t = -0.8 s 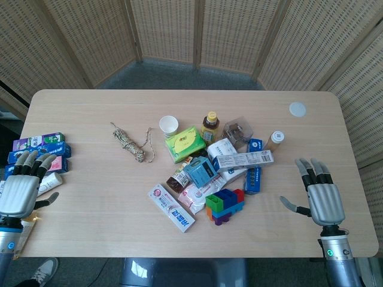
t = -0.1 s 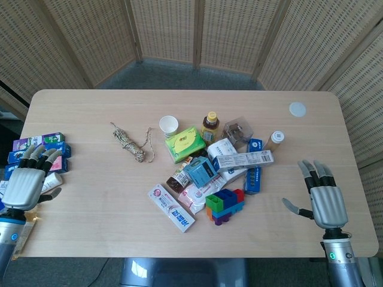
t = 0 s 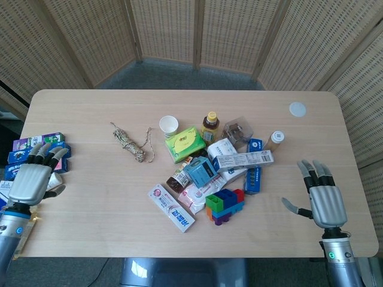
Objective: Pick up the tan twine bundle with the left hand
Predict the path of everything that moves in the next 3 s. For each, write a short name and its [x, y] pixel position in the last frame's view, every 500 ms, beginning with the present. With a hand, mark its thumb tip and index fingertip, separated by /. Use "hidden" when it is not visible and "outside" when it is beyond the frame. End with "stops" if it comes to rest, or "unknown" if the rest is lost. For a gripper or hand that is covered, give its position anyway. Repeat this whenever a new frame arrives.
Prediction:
tan twine bundle: [130, 145] [130, 145] [130, 145] [130, 145] [128, 145] [115, 141] [91, 133]
left robot hand: [65, 186]/[67, 149] [98, 173]/[105, 140] [124, 164]/[133, 137] [134, 162]/[142, 142] [133, 160]/[138, 145] [123, 151]/[121, 140] [108, 136]/[97, 128]
right robot hand: [282, 199]/[299, 161] [293, 199]/[312, 163] [303, 198]/[324, 164] [308, 197]/[329, 163] [306, 196]/[327, 163] [303, 196]/[323, 161] [299, 197]/[318, 162]

